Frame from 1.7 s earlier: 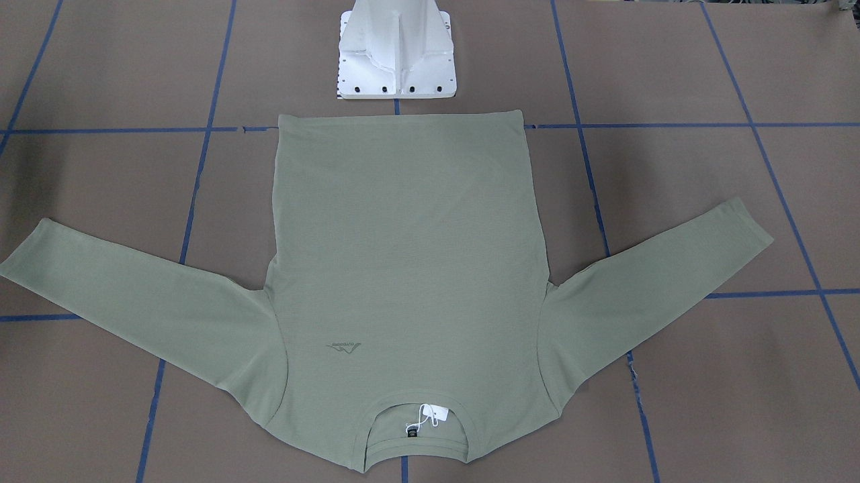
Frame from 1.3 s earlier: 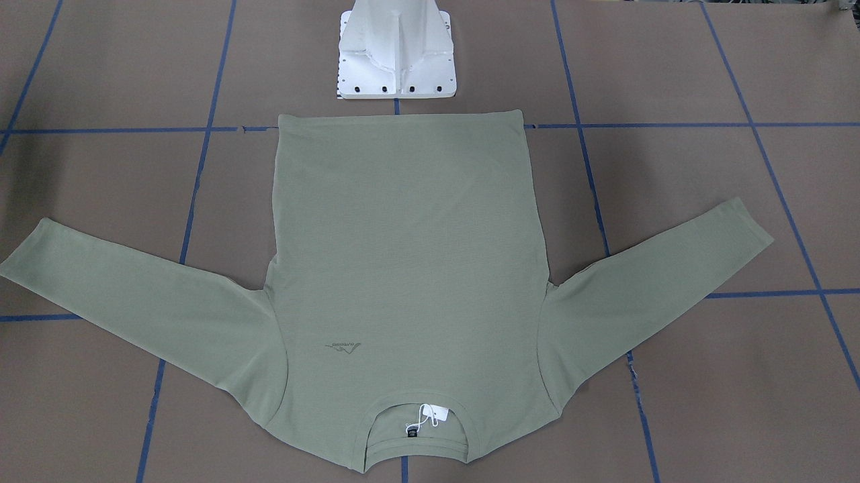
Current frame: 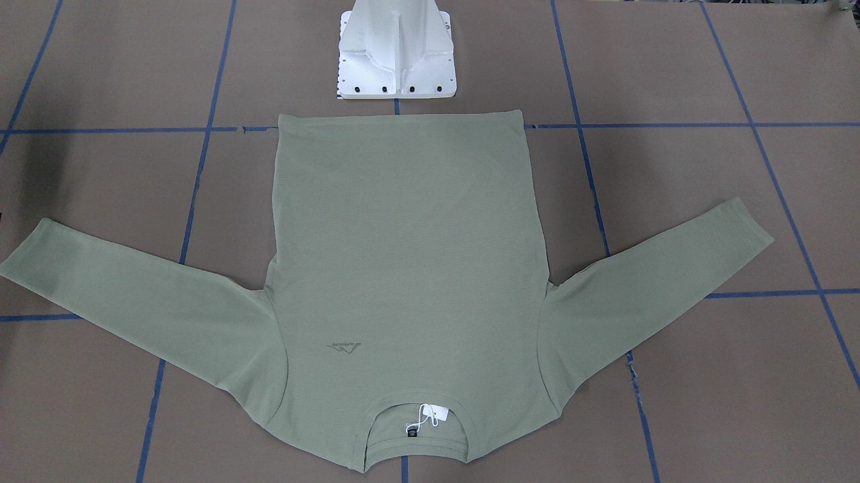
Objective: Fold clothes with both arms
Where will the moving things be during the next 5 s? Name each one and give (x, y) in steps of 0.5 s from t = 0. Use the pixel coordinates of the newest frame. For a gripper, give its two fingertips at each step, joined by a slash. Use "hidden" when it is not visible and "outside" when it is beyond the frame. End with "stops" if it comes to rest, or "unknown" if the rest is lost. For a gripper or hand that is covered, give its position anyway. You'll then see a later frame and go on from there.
green long-sleeve shirt: (406, 294) (406, 294) (406, 294) (406, 294) (406, 294) (406, 294) (407, 294) (409, 294) (421, 294) (430, 294) (434, 294)
robot's right gripper: outside (8, 257)/outside (17, 271)/outside (20, 272)/outside (23, 272)/outside (17, 271)/(4, 270) (20, 263)/(19, 263) (59, 246)/(58, 246) (212, 252)/(210, 252) (385, 281)/(384, 281) (507, 278)/(505, 278)

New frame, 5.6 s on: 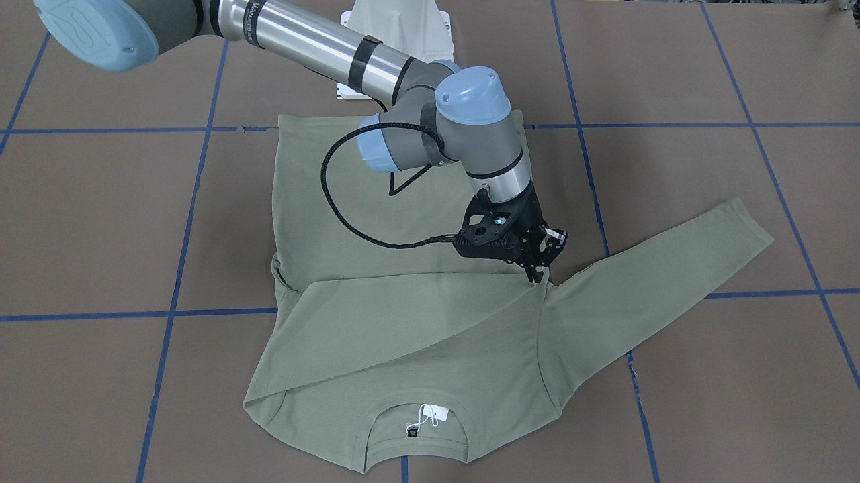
robot's left gripper: outside outside/(854, 155) (856, 229)/(817, 214) (808, 263)/(766, 255) (806, 257)/(767, 251) (786, 248)/(751, 242) (778, 241)/(749, 235) (770, 238)/(752, 235) (751, 233)/(748, 232) (722, 223)/(721, 222) (592, 222)/(591, 221)
robot's right gripper: (540, 280)/(538, 280) (572, 277)/(536, 273) (493, 297)/(446, 288) (301, 323)/(261, 312) (181, 327)/(143, 319) (175, 325)/(137, 317) (175, 325)/(137, 317) (174, 325)/(136, 316) (169, 326)/(132, 317) (156, 327)/(119, 317) (85, 319)/(51, 310)

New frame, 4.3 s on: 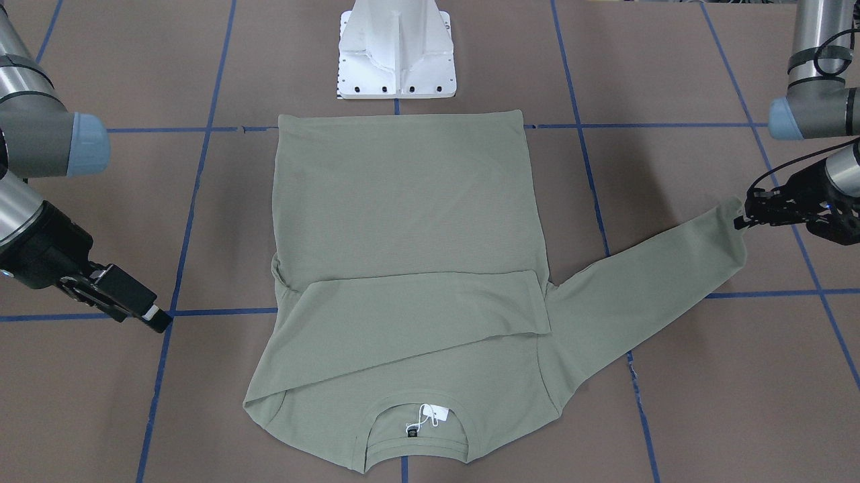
green long-sleeve shirt: (437, 294) (426, 294) (416, 295) (407, 295) stops
robot's left gripper: (735, 226)/(734, 226) (657, 219)/(656, 219) (435, 236)/(433, 236) (283, 276)/(281, 277) (272, 292)/(255, 293) (316, 239)/(277, 235) (410, 171)/(379, 163) (457, 146)/(428, 138) (470, 136)/(441, 127) stops
robot's right gripper: (164, 327)/(127, 317) (112, 325)/(78, 314) (46, 307)/(14, 300) (35, 298)/(3, 291) (36, 295)/(5, 288) (123, 274)/(90, 269) (244, 184)/(210, 182) (291, 135)/(259, 132) (300, 123)/(271, 118) stops

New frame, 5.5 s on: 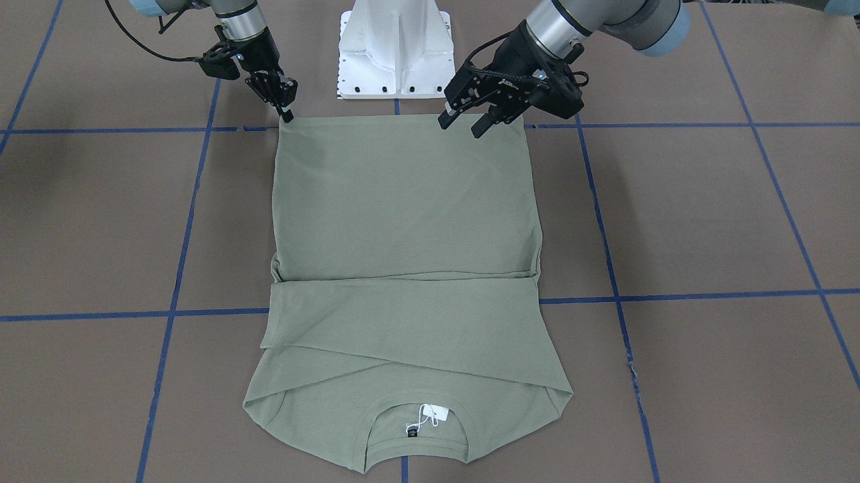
green long-sleeve shirt: (407, 295) (407, 295) (407, 295) (407, 295) (407, 295) (407, 295) (407, 295) (407, 294) (405, 277) (402, 259) (403, 268)
robot's left gripper: (472, 136)/(442, 127) (492, 132)/(464, 128) (515, 117)/(489, 123) (526, 111)/(504, 118) (525, 110)/(506, 116) (525, 109)/(507, 115) (519, 113)/(511, 116) (513, 111)/(512, 112) (501, 74)/(501, 74) (494, 41)/(493, 41) (488, 68)/(488, 68)
robot's right gripper: (290, 122)/(289, 122) (293, 115)/(291, 115) (293, 114)/(292, 114) (293, 114)/(292, 114) (293, 114)/(292, 114) (291, 114)/(290, 114) (291, 115)/(290, 115) (290, 115)/(289, 115) (276, 101)/(275, 100) (266, 87)/(265, 87) (254, 114)/(253, 114)

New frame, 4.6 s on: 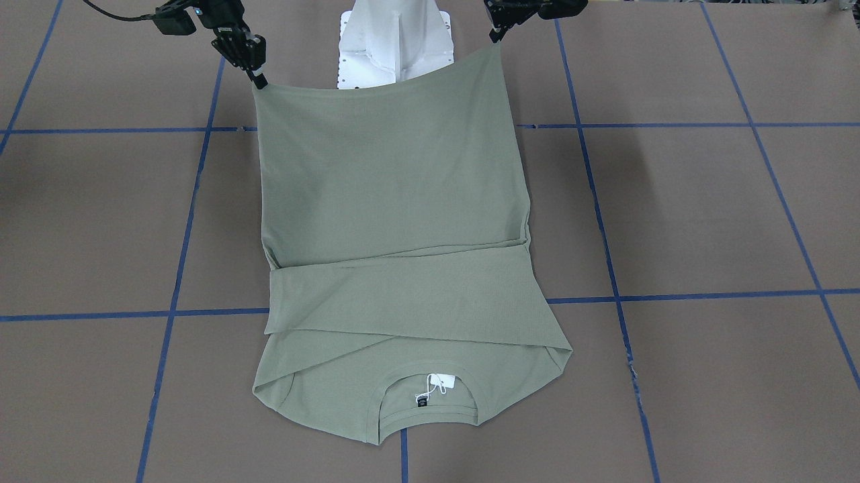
green long-sleeve shirt: (402, 255) (403, 272) (404, 289) (406, 305) (407, 321) stops
robot's left gripper: (493, 43)/(492, 43) (490, 92)/(489, 92) (529, 205)/(528, 205) (556, 291)/(556, 291) (575, 344)/(575, 344) (573, 353)/(573, 353) (576, 355)/(575, 355) (584, 355)/(577, 356) (584, 348)/(569, 349) stops
robot's right gripper: (263, 90)/(262, 89) (253, 134)/(251, 134) (248, 231)/(247, 231) (243, 321)/(241, 321) (241, 373)/(239, 372) (245, 383)/(244, 382) (258, 384)/(243, 376) (263, 364)/(237, 351) (265, 302)/(237, 290) (274, 267)/(249, 253) (274, 259)/(250, 246)

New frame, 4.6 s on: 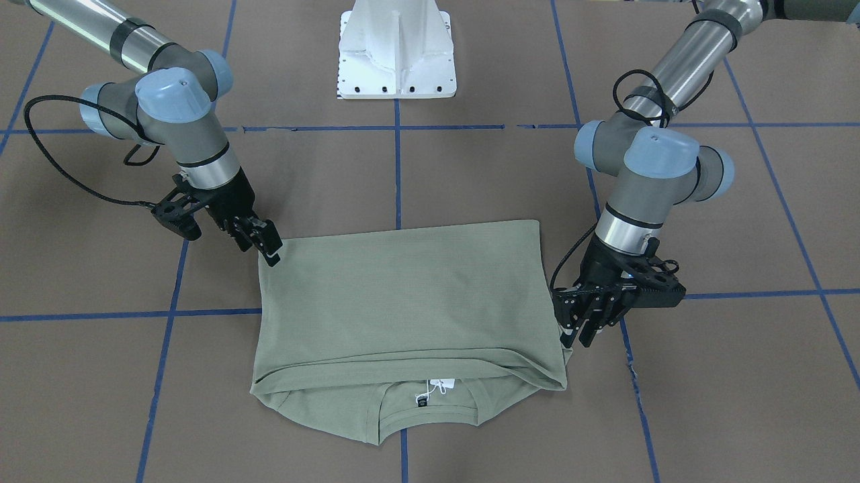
green long-sleeve shirt: (407, 322) (407, 322) (406, 321) (402, 314) (371, 253) (341, 195) (338, 187) (337, 184) (337, 184) (337, 184) (354, 205)
robot's left gripper: (583, 345)/(565, 345) (585, 345)/(567, 345) (586, 345)/(569, 346) (586, 333)/(568, 333) (552, 257)/(536, 255) (503, 200)/(486, 198) (484, 170)/(462, 170) (476, 161)/(453, 166) (482, 176)/(461, 183) (483, 186)/(465, 192) (481, 191)/(468, 195)
robot's right gripper: (275, 263)/(249, 250) (275, 258)/(250, 245) (269, 251)/(261, 246) (261, 227)/(260, 227) (265, 125)/(265, 125) (288, 46)/(287, 46) (297, 37)/(279, 32) (280, 97)/(251, 86) (276, 139)/(247, 128) stops

